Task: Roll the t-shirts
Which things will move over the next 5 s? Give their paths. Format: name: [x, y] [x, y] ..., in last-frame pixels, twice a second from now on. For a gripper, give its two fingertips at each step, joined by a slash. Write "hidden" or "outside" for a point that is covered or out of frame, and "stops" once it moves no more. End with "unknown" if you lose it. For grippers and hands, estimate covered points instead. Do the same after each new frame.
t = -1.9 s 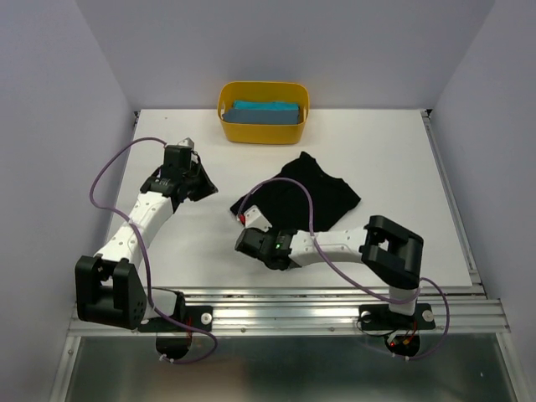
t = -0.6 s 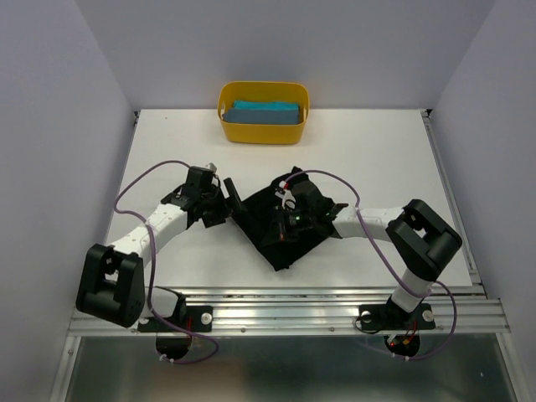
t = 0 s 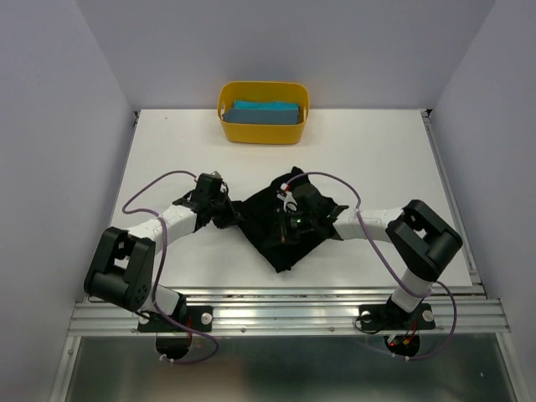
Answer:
robot's left gripper: [242, 220]/[242, 220] [240, 223]/[240, 223] [237, 224]/[238, 224] [237, 224]/[238, 223] [228, 211]/[245, 203] [232, 218]/[237, 216] [240, 218]/[241, 218] [247, 212]/[247, 211] [255, 211]/[255, 211] [261, 207]/[261, 207] [265, 206]/[265, 206]
robot's right gripper: [264, 247]/[264, 247] [260, 246]/[281, 238] [260, 267]/[279, 249] [269, 257]/[269, 257] [272, 252]/[273, 252] [273, 258]/[274, 258] [277, 249]/[277, 249] [279, 248]/[280, 248] [285, 249]/[285, 249] [288, 231]/[302, 237] [292, 230]/[292, 230]

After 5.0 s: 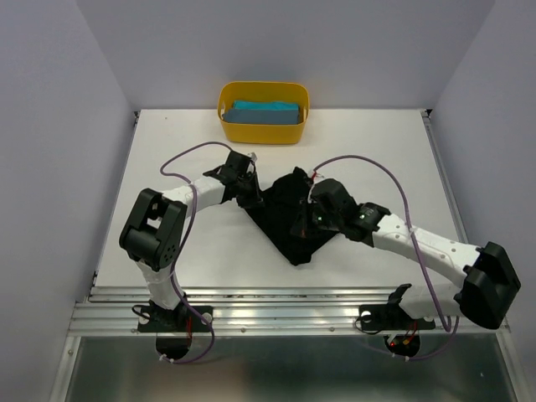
black t-shirt: [295, 215] [296, 216] [296, 216] [296, 216] [296, 215] [296, 214] [296, 214] [290, 218] [286, 220] [286, 225] [289, 228]
robot's left gripper: [265, 206]/[265, 206] [267, 206]/[267, 206] [262, 196]/[262, 196] [252, 202]/[252, 202] [242, 183]/[246, 182] [218, 178]/[226, 175] [221, 188]/[229, 185] [220, 191]/[231, 187] [216, 200]/[237, 193] [230, 207]/[249, 201] [248, 211]/[255, 208]
robot's right gripper: [292, 230]/[292, 230] [300, 250]/[300, 250] [292, 229]/[292, 229] [288, 237]/[288, 237] [285, 229]/[295, 226] [275, 253]/[292, 240] [289, 243]/[289, 242] [279, 246]/[279, 246] [272, 246]/[272, 246] [274, 245]/[274, 245] [277, 247]/[277, 247]

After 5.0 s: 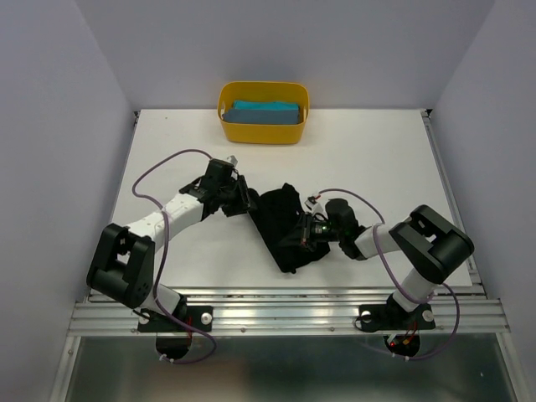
robot's left gripper: [247, 210]/[257, 207] [257, 209]/[257, 209] [269, 206]/[269, 206] [275, 206]/[275, 206] [268, 199]/[276, 197] [251, 209]/[271, 201] [263, 211]/[270, 208] [263, 211]/[269, 208] [258, 213]/[264, 210] stops
robot's right gripper: [277, 247]/[277, 247] [278, 246]/[278, 246] [283, 237]/[295, 242] [290, 232]/[290, 232] [295, 248]/[295, 248] [295, 248]/[295, 248] [296, 248]/[296, 248] [299, 240]/[313, 238] [284, 253]/[303, 242] [285, 262]/[302, 247] [296, 251]/[299, 249]

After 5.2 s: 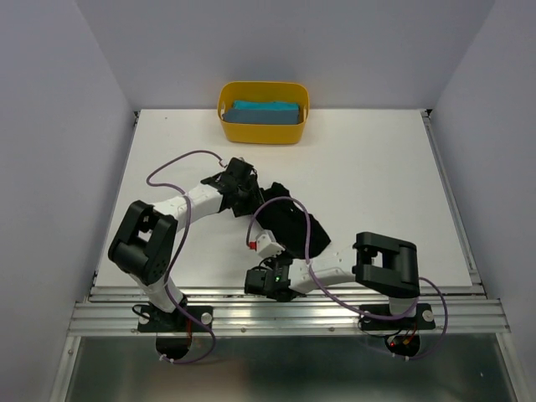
black t-shirt: [292, 222] [285, 223] [280, 226] stops
robot's left gripper: [251, 212]/[266, 206] [242, 200]/[266, 190] [238, 212]/[261, 202] [244, 217]/[262, 207] [253, 215]/[257, 212] [249, 214]/[254, 212] [247, 216]/[252, 213] [244, 216]/[257, 210] [244, 199]/[260, 191] [257, 203]/[257, 203] [264, 207]/[264, 207]
robot's right gripper: [298, 250]/[298, 250] [293, 257]/[296, 255] [280, 259]/[284, 257] [276, 260]/[280, 258] [277, 258]/[287, 253] [270, 256]/[293, 239] [272, 260]/[281, 252] [277, 257]/[282, 254] [278, 258]/[282, 256] [283, 253]/[286, 253] [284, 252]/[287, 252]

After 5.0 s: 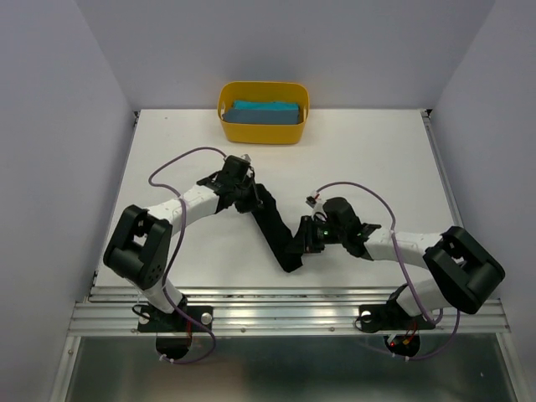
robot's left gripper: [264, 207]/[264, 207] [268, 205]/[268, 205] [269, 205]/[269, 205] [270, 205]/[270, 205] [261, 201]/[261, 201] [259, 192]/[259, 192] [252, 205]/[252, 205] [245, 213]/[245, 213] [253, 201]/[253, 201] [254, 205]/[254, 205] [239, 188]/[241, 187]
robot's right gripper: [284, 252]/[287, 252] [290, 249]/[296, 249] [295, 228]/[299, 227] [292, 254]/[292, 254] [287, 257]/[287, 257] [291, 257]/[291, 257] [308, 257]/[309, 257] [318, 245]/[320, 245] [323, 239]/[324, 239] [324, 244]/[326, 244] [323, 248]/[343, 261]

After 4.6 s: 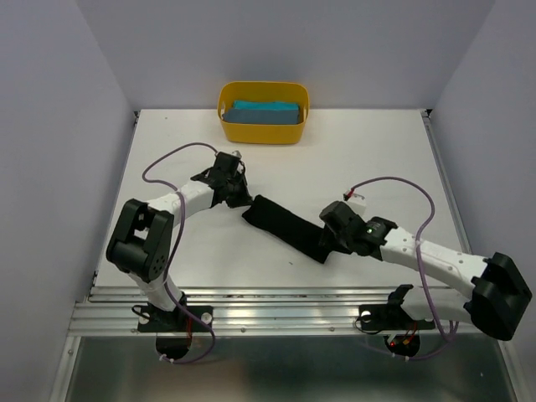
black t-shirt: [287, 229] [287, 229] [287, 229] [285, 227] [283, 226] [281, 228] [280, 230] [279, 230] [279, 225] [276, 199] [271, 168]
robot's left gripper: [252, 202]/[252, 202] [237, 188]/[241, 187] [239, 189]/[242, 187] [234, 193]/[248, 188] [233, 200]/[253, 193] [229, 222]/[250, 213] [234, 229]/[252, 220] [245, 227]/[246, 227] [243, 216]/[243, 216] [240, 198]/[240, 198] [232, 147]/[232, 147]
robot's right gripper: [322, 239]/[334, 243] [323, 252]/[341, 267] [318, 244]/[330, 260] [322, 243]/[324, 247] [320, 240]/[322, 242] [319, 237]/[321, 239] [318, 237]/[321, 238] [318, 237]/[321, 238] [317, 234]/[319, 235] [314, 217]/[316, 218] [311, 165]/[314, 167]

